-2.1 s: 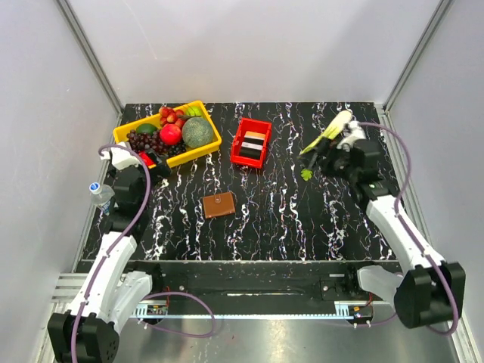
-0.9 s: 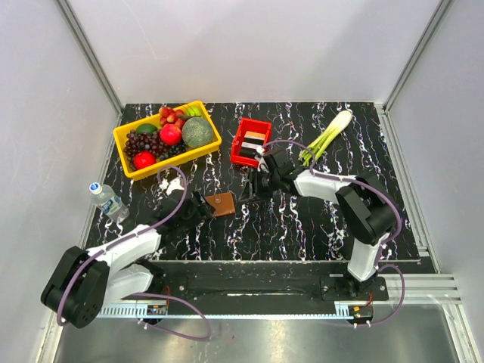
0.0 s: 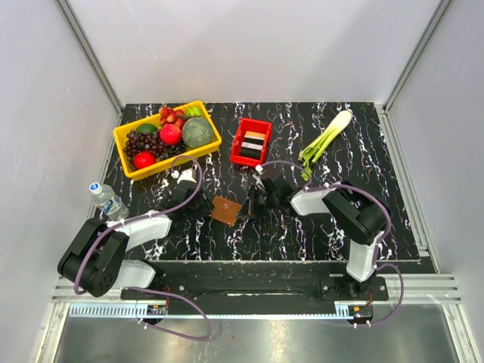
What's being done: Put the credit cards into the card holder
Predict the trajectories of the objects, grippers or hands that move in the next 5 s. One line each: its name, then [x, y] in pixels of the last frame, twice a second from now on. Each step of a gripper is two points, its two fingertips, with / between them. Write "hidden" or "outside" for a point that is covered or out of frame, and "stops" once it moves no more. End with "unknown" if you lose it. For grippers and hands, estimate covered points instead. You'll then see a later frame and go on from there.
brown leather card holder: [225, 210] [223, 221] [222, 231] [223, 229] [224, 225] [226, 224] [228, 223] [228, 222] stops
left gripper: [211, 213]/[211, 203] [208, 225]/[210, 215] [206, 237]/[210, 228] [210, 231]/[216, 224] [211, 222]/[219, 213] [216, 220]/[224, 211] [221, 219]/[230, 210] [219, 217]/[226, 210] [215, 226]/[221, 219] [215, 225]/[222, 218] [215, 222]/[222, 214]
right gripper: [237, 217]/[246, 203] [235, 214]/[238, 196] [233, 213]/[230, 192] [237, 223]/[235, 202] [242, 229]/[242, 208] [241, 228]/[242, 209] [237, 225]/[241, 208] [246, 223]/[242, 205] [245, 225]/[236, 208] [239, 228]/[228, 210] [237, 226]/[230, 211]

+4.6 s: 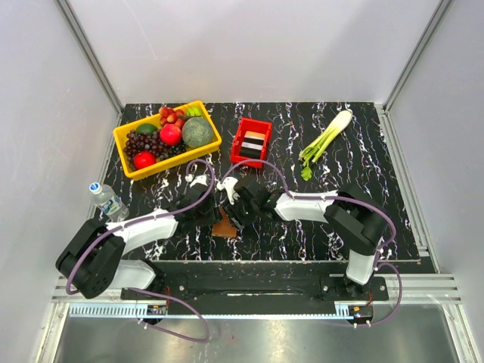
brown leather card holder: [225, 222] [226, 220] [230, 219] [236, 219] stops
small red plastic bin: [251, 142] [251, 142] [251, 142] [251, 142] [251, 142] [251, 142] [255, 145] [264, 153] [266, 161] [269, 169] [271, 176]
gold credit card: [255, 136] [255, 136] [255, 136] [255, 136] [255, 136] [255, 136] [258, 138] [265, 144] hidden hidden hidden
left gripper: [215, 225]/[222, 218] [215, 221]/[223, 212] [218, 219]/[225, 210] [221, 221]/[228, 212] [220, 223]/[220, 207] [218, 209]/[212, 186] [218, 199]/[210, 175] [221, 201]/[211, 178] [227, 201]/[219, 179] [232, 200]/[227, 181] [238, 199]/[235, 183]
right gripper: [237, 228]/[227, 210] [237, 225]/[231, 211] [241, 223]/[239, 213] [253, 225]/[252, 213] [259, 210]/[257, 190] [262, 162]/[264, 142] [269, 142]/[273, 128] [274, 155]/[279, 150] [275, 161]/[280, 156] [276, 167]/[282, 163] [278, 173]/[284, 170]

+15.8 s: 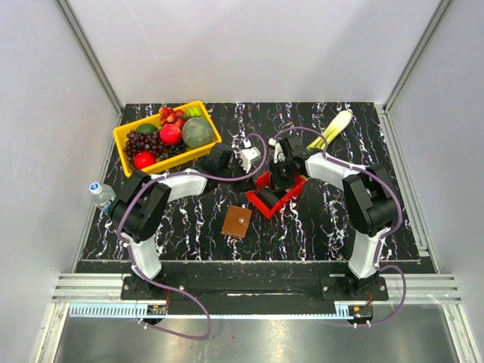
right gripper: [277, 188]/[284, 187] [276, 188]/[283, 187] [274, 188]/[282, 187] [273, 189]/[280, 188] [272, 189]/[279, 188] [271, 189]/[277, 188] [270, 190]/[276, 189] [268, 190]/[274, 189] [268, 191]/[274, 190] [266, 192]/[271, 192] [273, 185]/[277, 185]

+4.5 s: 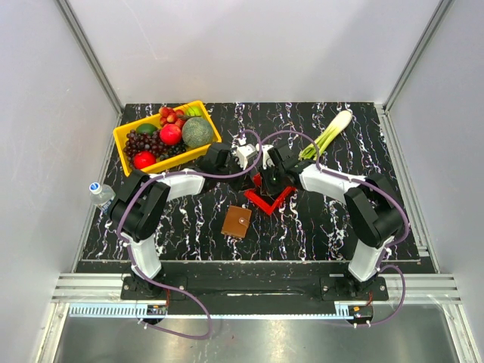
gold credit card: hidden hidden hidden hidden [235, 180] [238, 184] [249, 217] [244, 226] hidden hidden hidden
left gripper: [244, 190]/[254, 183] [243, 190]/[253, 183] [240, 189]/[250, 180] [212, 218]/[210, 194] [207, 222]/[202, 197] [208, 220]/[204, 196] [223, 221]/[222, 196] [232, 222]/[231, 197] [233, 222]/[235, 200] [233, 221]/[240, 205] [233, 220]/[245, 209]
right gripper: [265, 193]/[271, 192] [273, 186]/[277, 185] [280, 177]/[284, 177] [258, 208]/[259, 203] [236, 190]/[238, 186] [235, 189]/[238, 186] [249, 215]/[252, 213] [253, 221]/[254, 217] [254, 218]/[255, 211] [255, 213]/[257, 205] [256, 209]/[258, 199]

